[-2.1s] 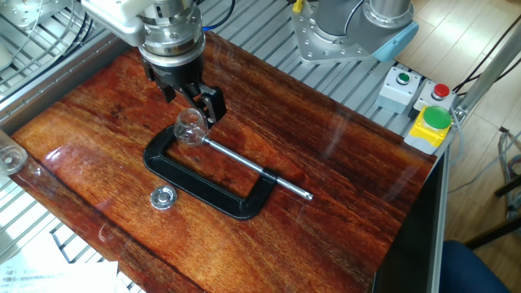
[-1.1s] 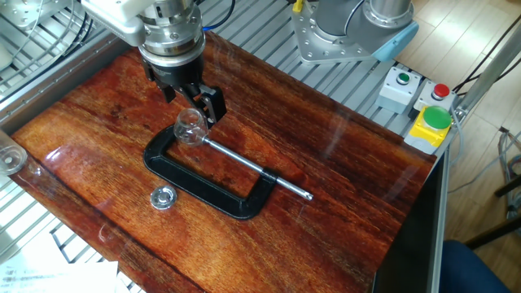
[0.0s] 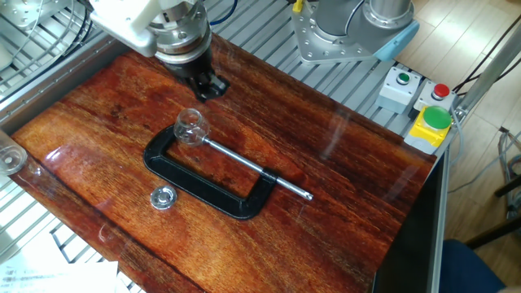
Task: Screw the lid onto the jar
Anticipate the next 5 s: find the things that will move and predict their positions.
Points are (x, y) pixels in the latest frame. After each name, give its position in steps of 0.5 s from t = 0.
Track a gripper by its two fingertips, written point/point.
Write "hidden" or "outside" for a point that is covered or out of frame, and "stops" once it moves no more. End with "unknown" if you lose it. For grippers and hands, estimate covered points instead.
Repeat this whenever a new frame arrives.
gripper: (204, 96)/(203, 96) (196, 116)/(196, 116) (197, 131)/(197, 131) (201, 131)/(200, 130) (208, 129)/(207, 129) (207, 128)/(207, 128) (199, 130)/(199, 130) (184, 136)/(184, 136) (175, 154)/(174, 153) (169, 159)/(168, 159) (179, 163)/(168, 159)

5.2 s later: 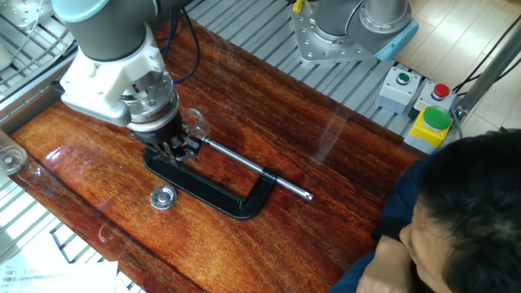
silver metal lid: (164, 198) (164, 198) (164, 198) (164, 198) (164, 198) (164, 198) (163, 198) (159, 193) (153, 179) (154, 159) (160, 142)
gripper: (191, 165)/(164, 156) (191, 174)/(159, 165) (177, 192)/(146, 183) (177, 204)/(147, 195) (178, 207)/(149, 198) (179, 207)/(150, 199) (176, 206)/(154, 199) (163, 199)/(163, 198) (157, 184)/(156, 183) (155, 159)/(154, 159) (159, 145)/(159, 145)

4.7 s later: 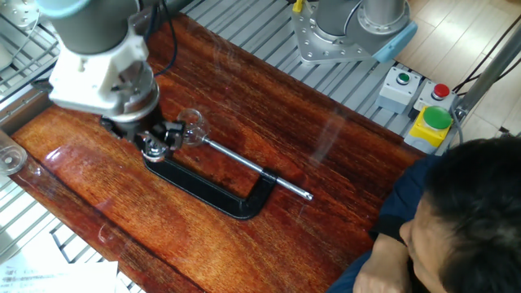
silver metal lid: (155, 150) (163, 137) (167, 126) (169, 120) (168, 123) (168, 125) (174, 122) (182, 117) stops
gripper: (157, 151)/(157, 151) (164, 139)/(163, 139) (170, 126)/(169, 126) (170, 122)/(170, 122) (168, 125)/(167, 125) (170, 127)/(170, 127) (176, 124)/(175, 124) (185, 117)/(184, 117) stops

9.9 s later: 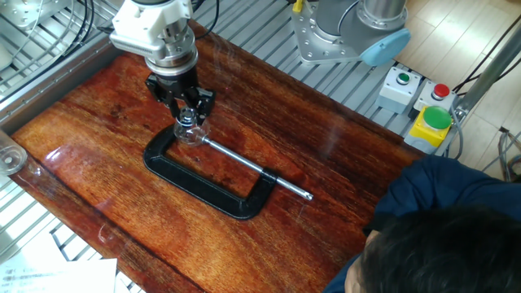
gripper: (190, 120)/(189, 119) (188, 120)/(188, 120) (187, 120)/(187, 119) (188, 120)/(186, 120) (195, 122)/(182, 117) (198, 124)/(179, 118) (198, 124)/(174, 118) (197, 124)/(171, 117) (202, 124)/(176, 117) (204, 124)/(178, 118) (199, 122)/(172, 117)

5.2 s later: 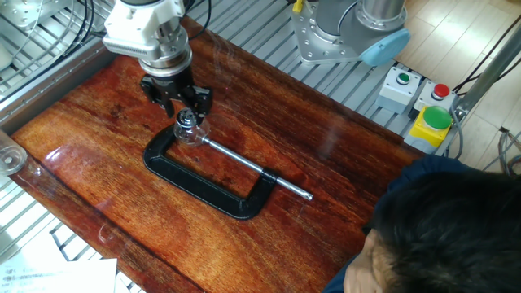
gripper: (200, 122)/(174, 117) (195, 119)/(183, 117) (201, 119)/(201, 119) (206, 103)/(177, 106) (204, 92)/(175, 101) (201, 99)/(175, 112) (200, 105)/(177, 122) (199, 108)/(177, 125) stops

